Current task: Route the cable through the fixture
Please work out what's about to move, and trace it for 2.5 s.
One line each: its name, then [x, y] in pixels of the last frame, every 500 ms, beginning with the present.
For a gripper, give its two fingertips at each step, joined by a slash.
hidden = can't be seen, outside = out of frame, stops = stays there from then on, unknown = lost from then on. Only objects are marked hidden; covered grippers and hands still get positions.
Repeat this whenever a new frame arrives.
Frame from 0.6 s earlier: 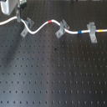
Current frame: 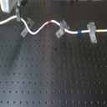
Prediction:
robot gripper: [19, 21]/[20, 20] [21, 22]/[23, 21] [26, 23]/[27, 21] [26, 19]/[28, 18] [24, 18]/[25, 16] [23, 17]/[24, 15]

